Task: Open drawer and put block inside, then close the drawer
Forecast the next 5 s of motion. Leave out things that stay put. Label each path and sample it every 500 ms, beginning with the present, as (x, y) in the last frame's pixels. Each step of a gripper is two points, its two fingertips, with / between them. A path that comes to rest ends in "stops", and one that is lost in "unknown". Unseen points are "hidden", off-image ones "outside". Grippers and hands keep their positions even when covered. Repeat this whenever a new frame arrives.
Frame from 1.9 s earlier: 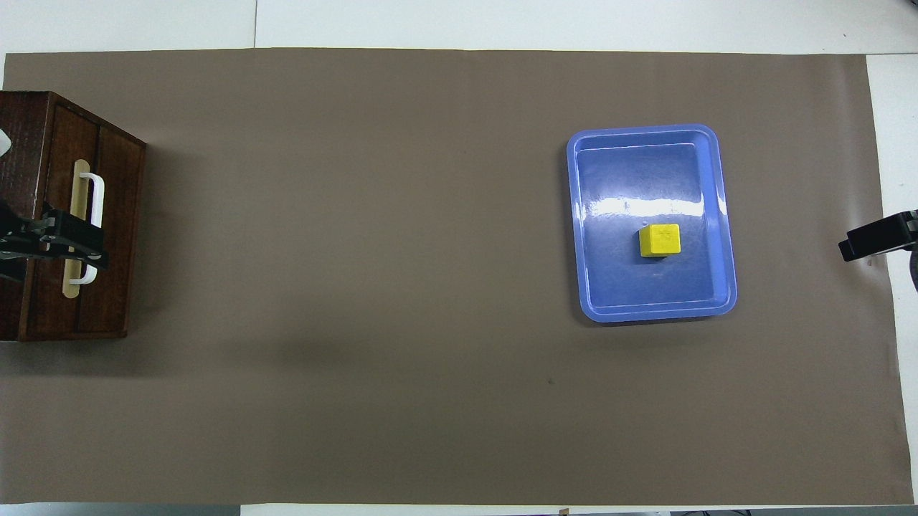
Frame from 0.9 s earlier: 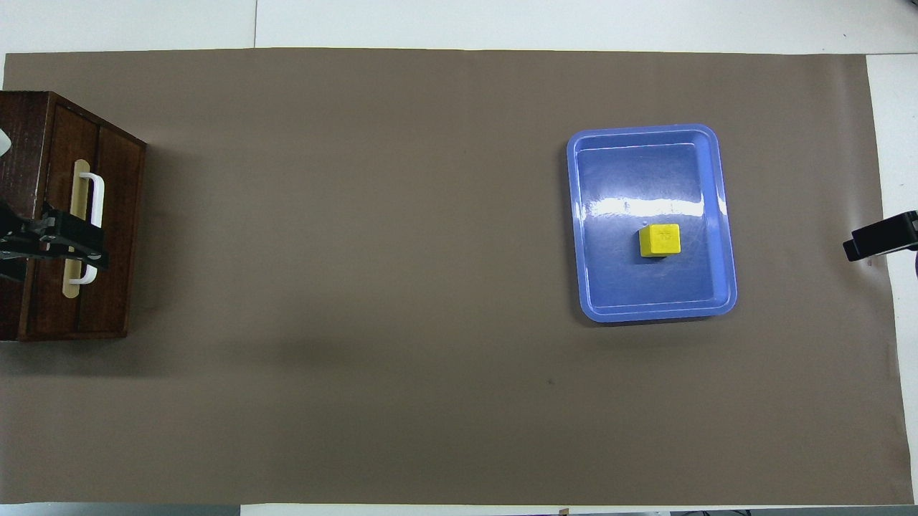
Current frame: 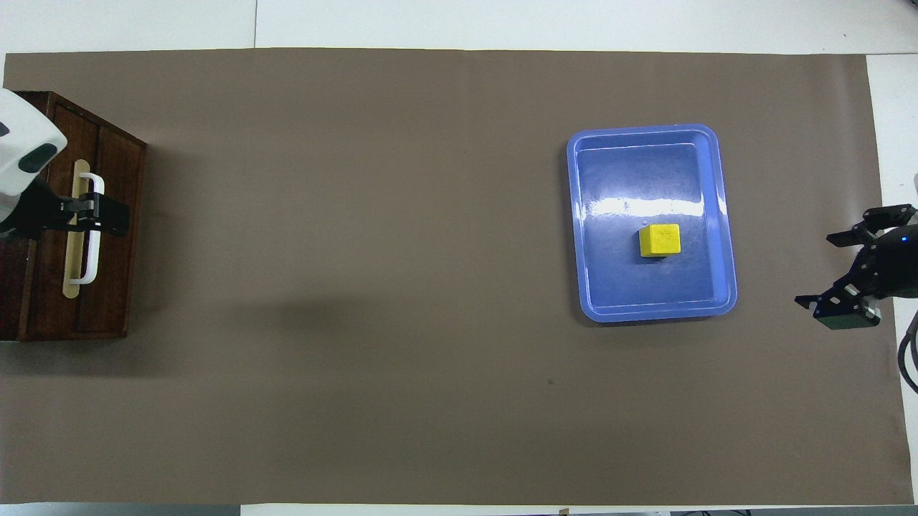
yellow block: (660, 239) (660, 239) (660, 239) (660, 239) (660, 239) (660, 239) (660, 240) (653, 241) (607, 236) (562, 230) (507, 229)
wooden drawer with white handle: (23, 221) (23, 221) (23, 221) (23, 221) (62, 221) (93, 221) (102, 221) stops
robot's left gripper: (118, 228)/(39, 231) (134, 217)/(61, 209) (139, 220)/(70, 209) (161, 226)/(96, 220) (197, 220)/(135, 214) (231, 217)/(170, 214) (240, 216)/(179, 214) (233, 213)/(170, 211) (223, 199)/(157, 205) (211, 178)/(147, 206) (202, 176)/(152, 226)
robot's right gripper: (829, 241)/(801, 299) (756, 235)/(748, 292) (710, 219)/(705, 274) (684, 205)/(682, 257) (673, 212)/(675, 263) (669, 216)/(671, 267) (666, 218)/(669, 265) (662, 226)/(663, 256) (662, 211)/(664, 241) (604, 200)/(607, 234) (499, 210)/(502, 246)

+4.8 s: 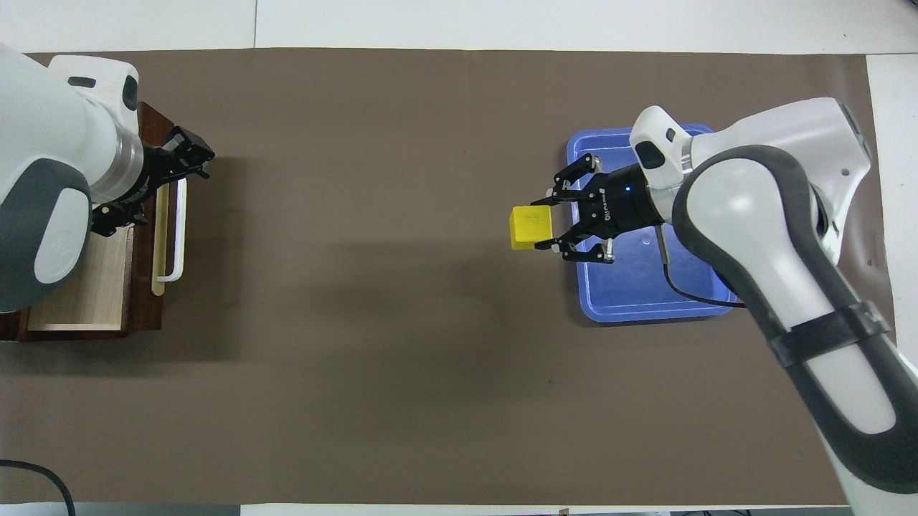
yellow block: (531, 226) (457, 235) (397, 242) (381, 247) (379, 249) (379, 249) (379, 249) (378, 249) (261, 223) (103, 206) (74, 216)
robot's left gripper: (199, 173)/(143, 217) (237, 192)/(201, 253) (315, 201)/(305, 266) (337, 191)/(333, 256) (356, 199)/(350, 264) (367, 216)/(359, 279) (367, 234)/(363, 270) (367, 234)/(363, 270) (279, 202)/(275, 240) (79, 186)/(72, 226) (77, 205)/(72, 241)
robot's right gripper: (533, 208)/(537, 243) (443, 220)/(443, 257) (393, 228)/(390, 266) (389, 228)/(386, 266) (387, 231)/(384, 269) (386, 230)/(383, 268) (385, 229)/(383, 268) (387, 224)/(383, 271) (394, 212)/(389, 277) (453, 193)/(448, 256) (572, 160)/(563, 219)

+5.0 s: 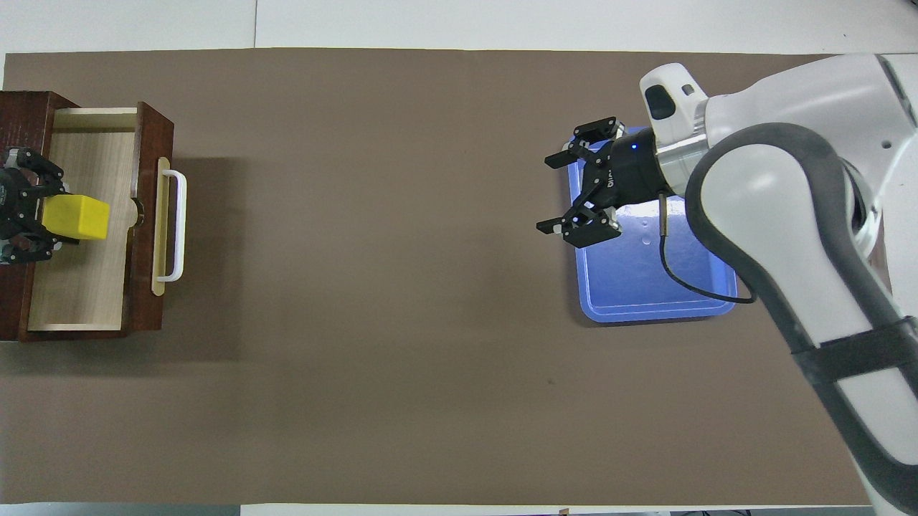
yellow block: (76, 216) (100, 243) (106, 250) (109, 255) (108, 255) hidden hidden hidden hidden hidden hidden
wooden drawer with white handle: (102, 221) (102, 221) (102, 221) (102, 221) (102, 221) (62, 221) (28, 221) stops
robot's left gripper: (77, 207)/(73, 242) (103, 232)/(98, 266) (95, 221)/(86, 278) (169, 189)/(158, 251) (165, 200)/(156, 259) (83, 197)/(78, 256) (58, 201)/(48, 261) (79, 211)/(33, 271) (132, 235)/(61, 266) (137, 233)/(63, 250) (136, 239)/(61, 252)
robot's right gripper: (582, 158)/(573, 217) (678, 146)/(654, 203) (776, 180)/(733, 228) (885, 220)/(818, 245) (917, 242)/(838, 248) stops

